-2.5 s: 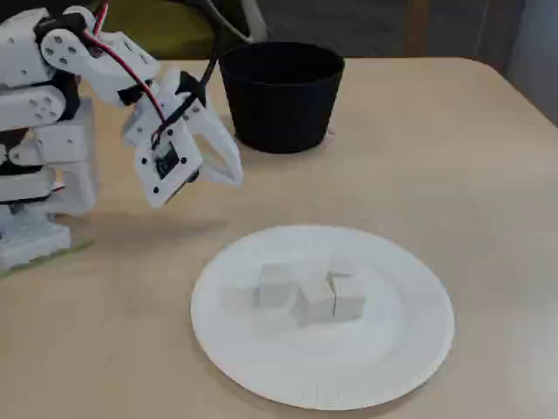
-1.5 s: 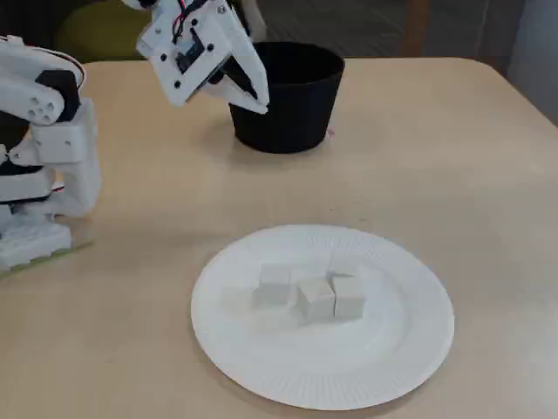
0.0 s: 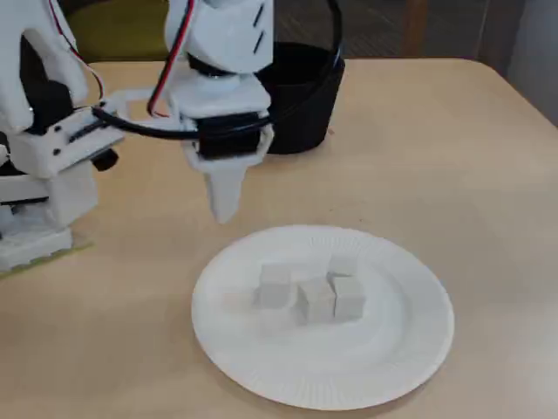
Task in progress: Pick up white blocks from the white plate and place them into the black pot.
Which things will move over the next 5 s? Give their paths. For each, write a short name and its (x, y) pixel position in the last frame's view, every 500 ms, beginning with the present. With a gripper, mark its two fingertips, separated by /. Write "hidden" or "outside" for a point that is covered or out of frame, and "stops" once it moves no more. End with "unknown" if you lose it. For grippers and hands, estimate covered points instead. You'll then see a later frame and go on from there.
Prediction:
white block: (275, 285) (275, 285) (275, 285) (275, 285) (275, 285) (275, 285) (275, 285) (323, 177) hidden hidden hidden
gripper: (208, 217)/(208, 217) (212, 218)/(213, 245) (221, 240)/(223, 270) (238, 253)/(238, 281) (244, 261)/(240, 292) (255, 272)/(251, 300) (258, 281)/(257, 296) (305, 207)/(316, 217) outside (265, 41)/(273, 28) (281, 56)/(299, 30)

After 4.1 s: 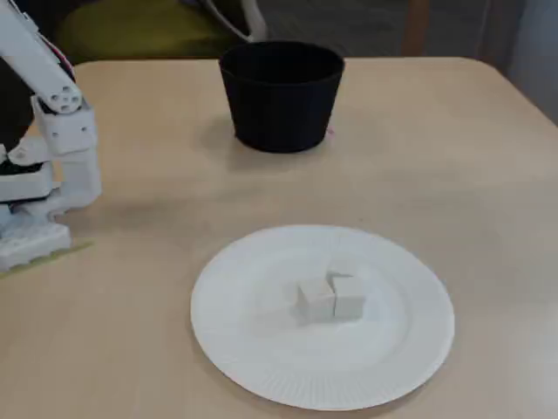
gripper: outside (267, 44)/(274, 32) (292, 63)/(302, 49) (318, 138)/(318, 138) (311, 164)/(311, 164) (285, 183)/(285, 183) (262, 229)/(279, 234) (294, 243)/(365, 256) (311, 264)/(379, 278) (347, 280)/(393, 287) (338, 279)/(358, 284)

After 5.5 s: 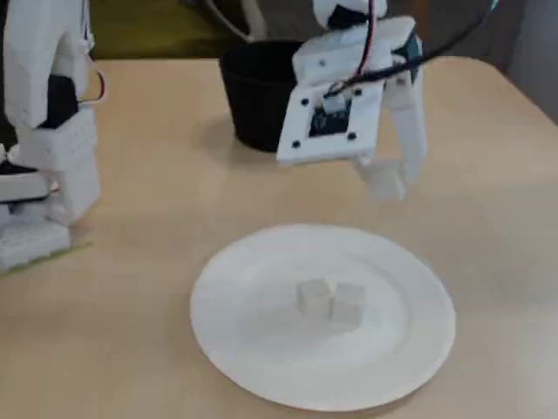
white block: (315, 301) (315, 301) (315, 301) (315, 301) (315, 301) (315, 301) (315, 301) (315, 301) (314, 300) (314, 293) (350, 252)
gripper: (380, 189)/(403, 187) outside (276, 47)/(287, 37) (280, 48)/(289, 39) (311, 71)/(311, 71) (254, 189)/(254, 189) (227, 245)/(234, 271) (250, 257)/(277, 309) (271, 271)/(295, 312) (297, 286)/(308, 301) (314, 264)/(327, 278)

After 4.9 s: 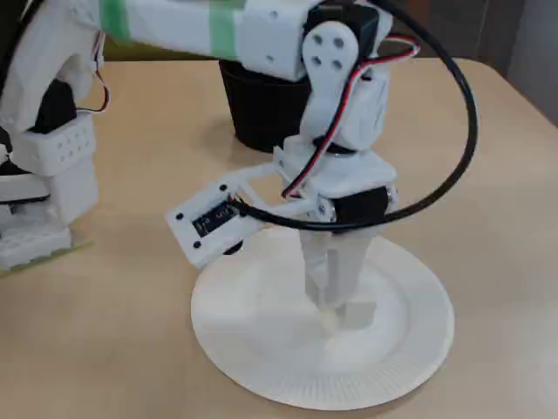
white block: (324, 287) (427, 146) hidden (283, 27) hidden hidden hidden hidden hidden hidden hidden
gripper: (304, 277)/(316, 293) (455, 81)/(480, 68) outside (279, 45)/(289, 38) (285, 53)/(309, 35) (337, 47)/(337, 47) (331, 184)/(331, 184) (303, 265)/(347, 255) (333, 275)/(429, 260) (328, 288)/(425, 283) (334, 297)/(357, 297)

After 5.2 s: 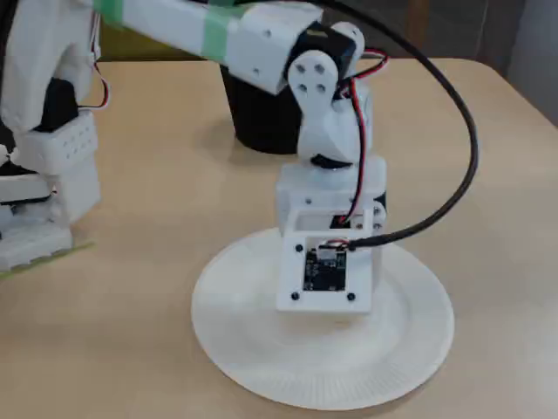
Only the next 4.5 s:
white block: (348, 303) hidden hidden (276, 8) (268, 29) hidden hidden hidden hidden hidden
gripper: (334, 297)/(357, 297) (399, 212)/(425, 204) outside (274, 7)/outside (261, 44)/(268, 30) (272, 49)/(292, 16) outside (234, 47)/(234, 47) (226, 171)/(226, 171) (215, 193)/(216, 192)

